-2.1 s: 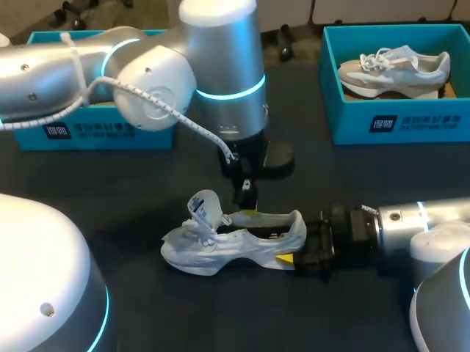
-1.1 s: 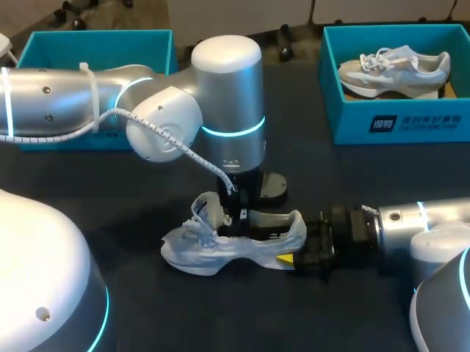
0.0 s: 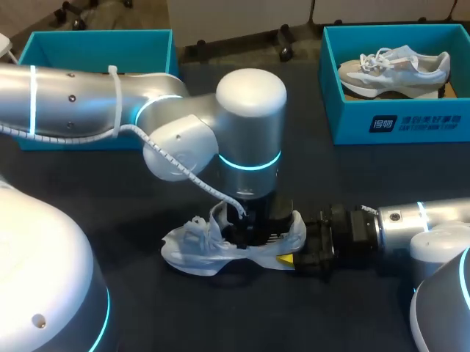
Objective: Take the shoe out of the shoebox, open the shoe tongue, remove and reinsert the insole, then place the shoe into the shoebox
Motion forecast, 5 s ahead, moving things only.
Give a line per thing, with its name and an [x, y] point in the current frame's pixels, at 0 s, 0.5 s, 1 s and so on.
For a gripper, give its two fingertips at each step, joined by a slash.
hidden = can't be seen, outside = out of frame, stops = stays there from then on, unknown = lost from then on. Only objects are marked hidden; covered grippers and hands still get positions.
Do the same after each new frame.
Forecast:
robot's left gripper: [243, 241]/[242, 254] [245, 237]/[245, 238] [244, 232]/[244, 233] [241, 227]/[241, 228] [240, 235]/[240, 235] [244, 250]/[244, 250] [245, 254]/[244, 257] [245, 245]/[244, 254] [244, 237]/[243, 246] [244, 237]/[244, 238] [241, 230]/[241, 231]

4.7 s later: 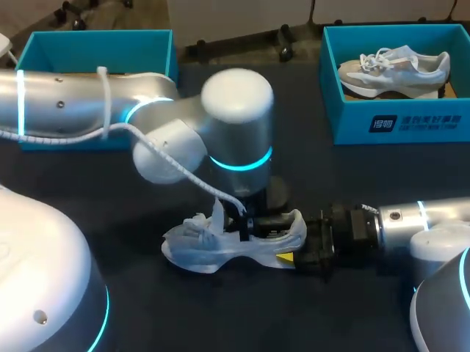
blue and black insole: [239, 239] [239, 237] [239, 234] [240, 232] [242, 230] [242, 230] [242, 230] [242, 230] [242, 231] [242, 232] hidden
robot's left gripper: [243, 235]/[244, 236] [240, 228]/[240, 229] [238, 218]/[238, 219] [238, 217]/[238, 218] [233, 215]/[233, 216] [237, 206]/[236, 219] [243, 203]/[241, 220] [255, 209]/[250, 227] [259, 214]/[254, 230] [261, 222]/[261, 222] [266, 214]/[258, 231]

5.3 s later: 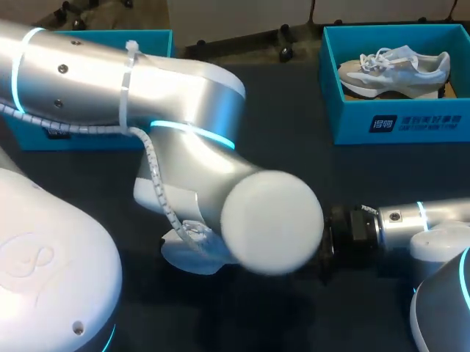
blue and black insole: hidden hidden hidden hidden hidden [244, 229] hidden hidden hidden [261, 232] [263, 231]
robot's left gripper: [268, 215]/[256, 234] [270, 219]/[259, 237] [272, 215]/[263, 230] [269, 217]/[268, 219] [267, 203]/[266, 205] [277, 204]/[277, 206] [291, 214]/[290, 216] [295, 211]/[292, 232] [278, 209]/[276, 231] [273, 203]/[271, 231] [273, 202]/[272, 229]

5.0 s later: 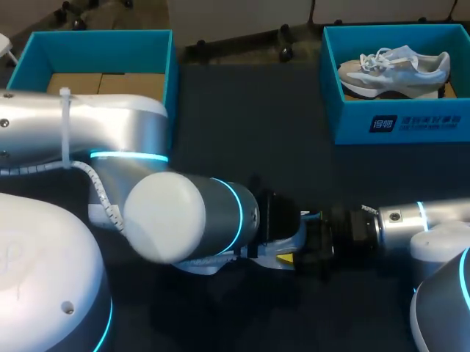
blue and black insole: [263, 231] [265, 227] [268, 223] [270, 219] [293, 202] [315, 185] [321, 168] [328, 151] [315, 134] [301, 120] [281, 105]
robot's left gripper: [273, 202]/[272, 229] [277, 205]/[278, 225] [280, 212]/[280, 217] [288, 204]/[288, 207] [313, 185]/[314, 188] [341, 170]/[341, 172] [351, 148]/[352, 150] [352, 143]/[352, 146] [343, 104]/[343, 106] [318, 97]/[318, 98] [302, 70]/[302, 71]

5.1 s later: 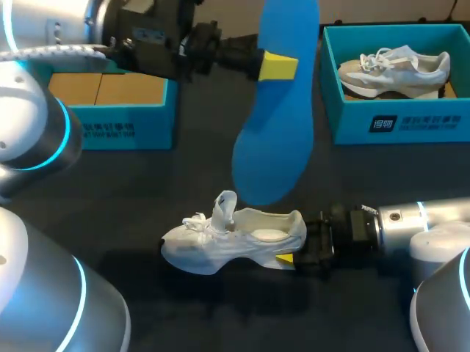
blue and black insole: [276, 102] [249, 91] [239, 86] stops
robot's left gripper: [293, 67]/[293, 69] [257, 48]/[257, 49] [255, 51]/[255, 52] stops
robot's right gripper: [276, 257]/[277, 229] [276, 257]/[277, 229] [276, 257]/[277, 229] [290, 258]/[290, 224] [299, 247]/[296, 212] [289, 246]/[286, 209] [282, 244]/[281, 207] [281, 245]/[280, 208] [280, 246]/[279, 209] [273, 230]/[271, 194] [260, 231]/[258, 196]

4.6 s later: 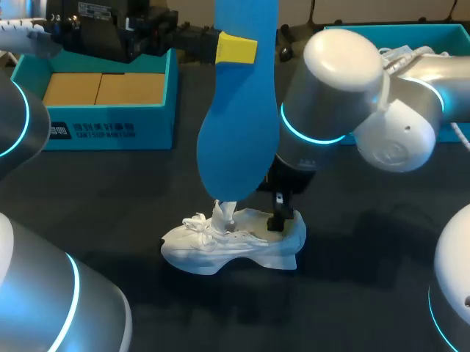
white sneaker: [232, 241] [232, 241] [232, 241] [232, 241] [231, 243] [234, 238] [241, 241] [249, 238] [263, 233] [264, 236] [260, 243]
robot's right gripper: [270, 228]/[268, 192] [258, 232]/[256, 197] [256, 235]/[255, 209] [255, 229]/[255, 221] [254, 228]/[254, 226] [260, 229]/[260, 228] [266, 240]/[267, 239] [270, 238]/[271, 237] [282, 239]/[283, 239] [280, 247]/[281, 247] [274, 256]/[276, 256]

